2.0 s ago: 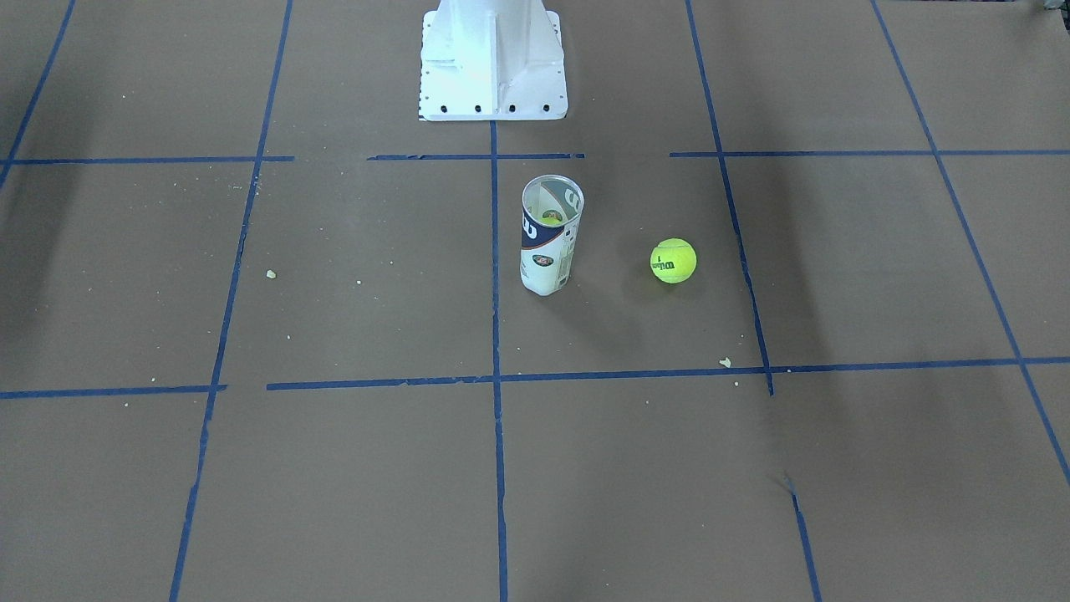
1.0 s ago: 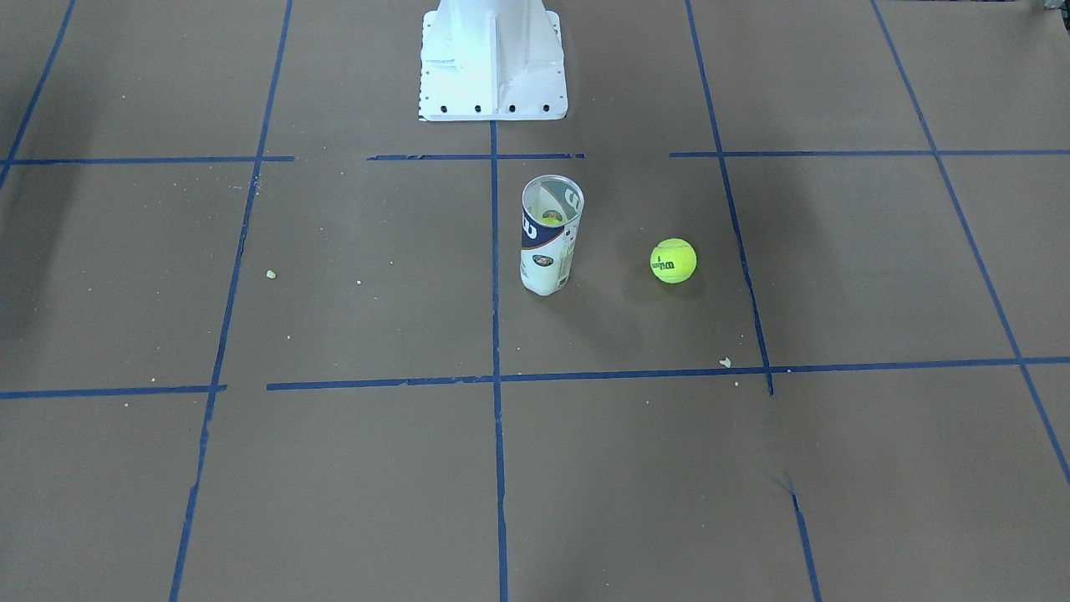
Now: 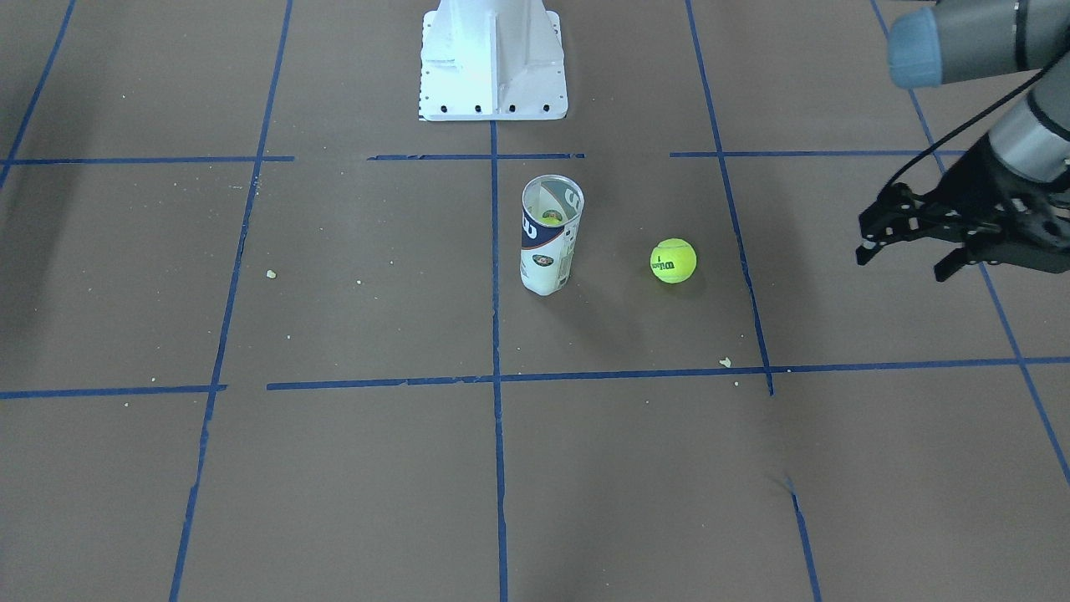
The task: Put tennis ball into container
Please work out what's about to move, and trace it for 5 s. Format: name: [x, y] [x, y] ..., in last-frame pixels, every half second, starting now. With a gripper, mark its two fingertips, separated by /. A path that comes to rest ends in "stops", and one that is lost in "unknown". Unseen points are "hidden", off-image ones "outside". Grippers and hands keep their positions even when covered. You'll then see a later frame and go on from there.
yellow tennis ball: [672, 261] [672, 261] [672, 261] [672, 261] [672, 261] [672, 261] [681, 256] [713, 236] [745, 216] [720, 193] [648, 166]
robot's left gripper: [934, 277]/[861, 262] [778, 257]/[714, 254] [731, 259]/[672, 260] [711, 258]/[655, 260] [707, 260]/[653, 262] [701, 259]/[647, 260] [697, 258]/[646, 259] [692, 257]/[655, 257] [760, 227]/[716, 231] [765, 169]/[715, 175] [677, 126]/[627, 131]

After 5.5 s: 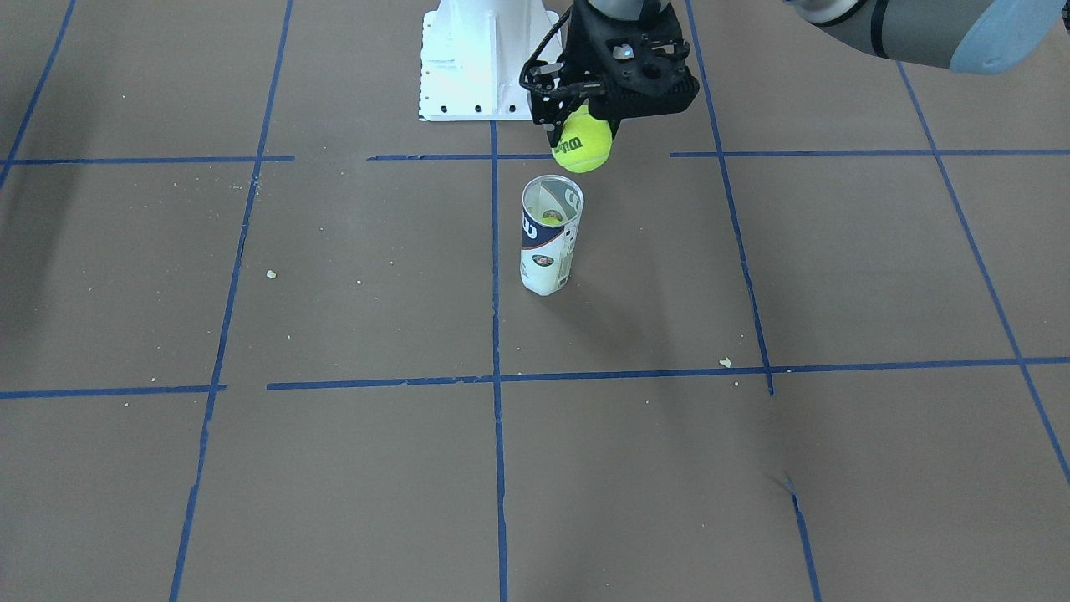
yellow tennis ball: [582, 142] [570, 170] [560, 195] [562, 193] [563, 191] [559, 199] [552, 212] stops
robot's left gripper: [603, 141]/[554, 147] [583, 181]/[536, 187] [582, 190]/[536, 196] [580, 187]/[534, 193] [587, 189]/[541, 194] [583, 184]/[535, 189] [593, 179]/[523, 185] [594, 177]/[524, 183] [642, 178]/[569, 173] [839, 247]/[757, 233] outside/[1000, 277]

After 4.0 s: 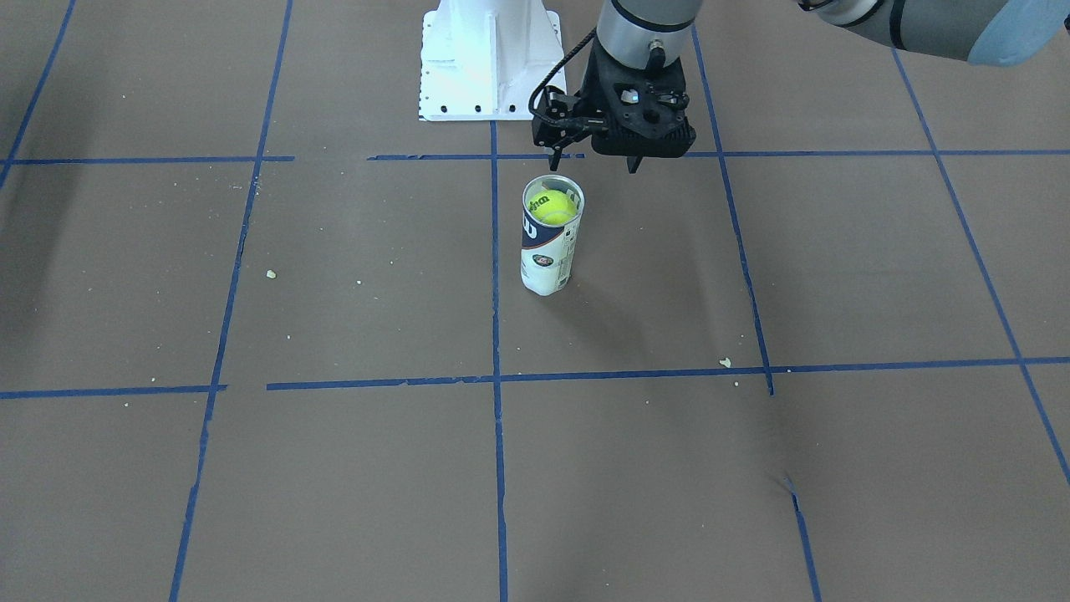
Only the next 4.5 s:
robot's left gripper: [632, 174]/[560, 171] [816, 240]/[734, 226] outside/[983, 278] outside outside stops

